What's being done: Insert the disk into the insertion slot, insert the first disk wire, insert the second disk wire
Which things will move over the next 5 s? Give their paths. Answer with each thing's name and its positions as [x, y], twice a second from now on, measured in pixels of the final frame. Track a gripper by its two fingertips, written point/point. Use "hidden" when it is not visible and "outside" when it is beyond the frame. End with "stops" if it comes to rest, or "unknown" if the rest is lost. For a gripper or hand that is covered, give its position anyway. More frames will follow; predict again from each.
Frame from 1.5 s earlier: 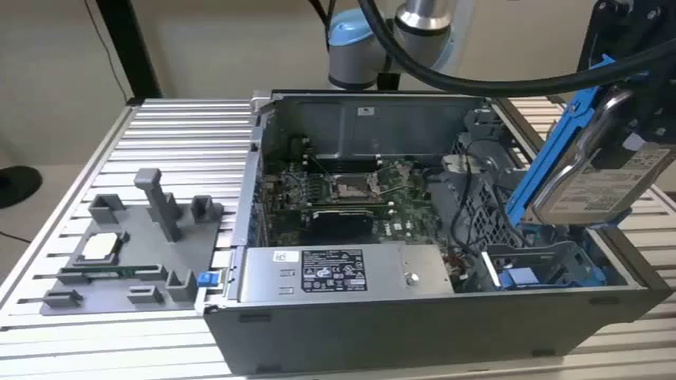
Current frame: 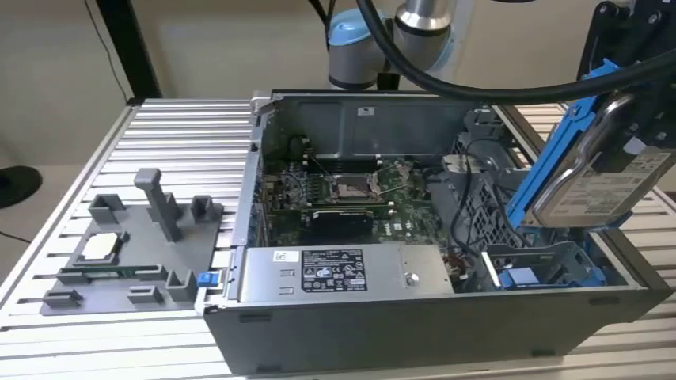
hard disk in blue caddy: [594, 156] [592, 164] [591, 173] [587, 181] [582, 189] [578, 196] [572, 203] [568, 208] [564, 208] [561, 210] [558, 214]
gripper: [594, 156]/[594, 156] [592, 164]/[592, 164] [590, 172]/[590, 172] [588, 180]/[588, 180] [585, 188]/[585, 188] [580, 195]/[580, 195] [575, 202]/[575, 202] [570, 208]/[570, 208] [566, 206]/[566, 206] [562, 210]/[562, 210] [560, 209]/[560, 209]

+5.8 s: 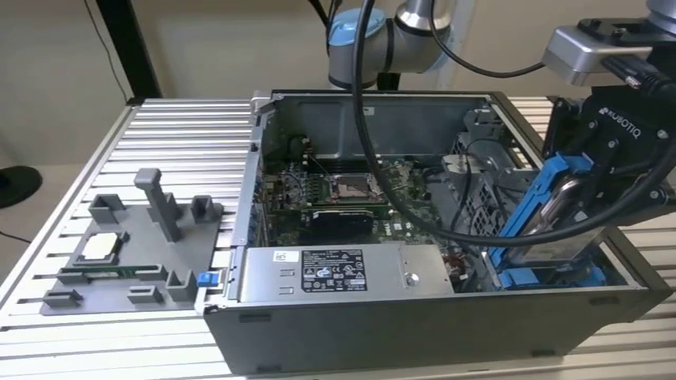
hard disk in blue caddy: [553, 220] [553, 221] [552, 222] [551, 224] [527, 260] [518, 274] stops
gripper: [555, 216]/[555, 216] [553, 220]/[553, 220] [552, 221]/[552, 221] [552, 221]/[552, 221] [537, 183]/[586, 247] [537, 183]/[586, 247] [538, 181]/[588, 245] [540, 177]/[590, 241] [537, 171]/[585, 233] [536, 167]/[583, 228] [533, 164]/[579, 222]

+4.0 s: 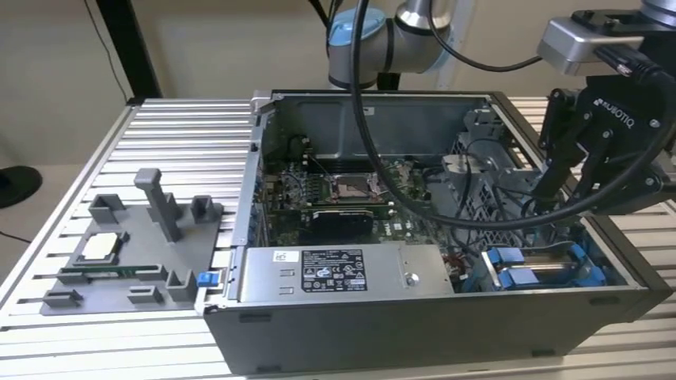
gripper: [537, 171]/[585, 233] [536, 167]/[583, 228] [533, 164]/[579, 222] [530, 164]/[575, 220] [531, 164]/[575, 221] [533, 166]/[578, 223] [533, 167]/[578, 225] [533, 167]/[578, 224] [533, 167]/[578, 224] [548, 202]/[548, 202] [547, 202]/[547, 202]

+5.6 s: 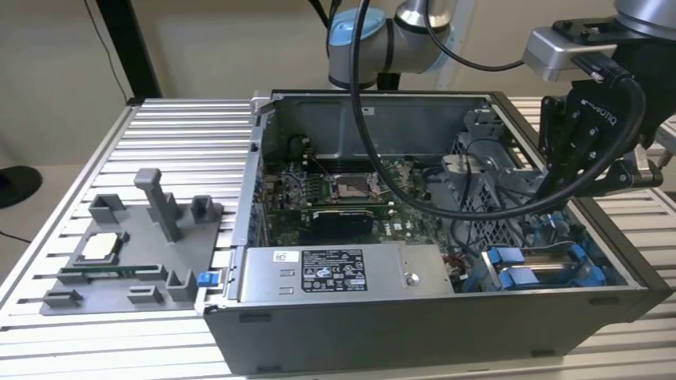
black disk cable: [511, 201] [513, 200] [515, 199] [522, 197] [527, 196] [531, 195] [533, 195] stops
gripper: [547, 202]/[547, 202] [548, 201]/[548, 201] [555, 202]/[555, 202] [565, 204]/[565, 204] [574, 207]/[574, 207] [581, 209]/[581, 209] [582, 210]/[582, 210] [583, 210]/[583, 210] [585, 213]/[585, 213] stops

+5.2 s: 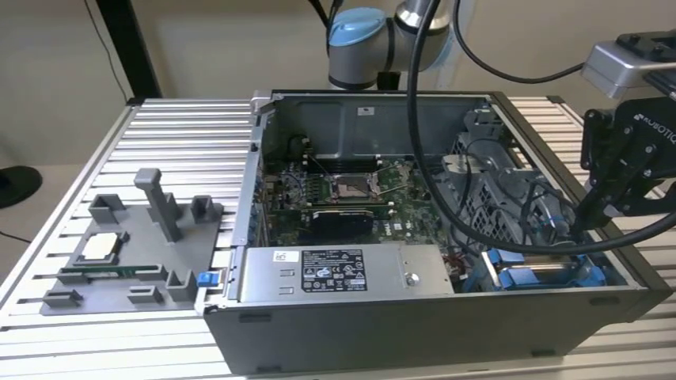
gripper: [589, 217]/[589, 217] [589, 217]/[589, 217] [588, 217]/[588, 217] [591, 222]/[591, 222] [587, 228]/[587, 228] [581, 233]/[581, 233] [580, 234]/[580, 234] [580, 235]/[580, 235] [579, 235]/[579, 235] [575, 237]/[575, 237] [567, 234]/[567, 234]

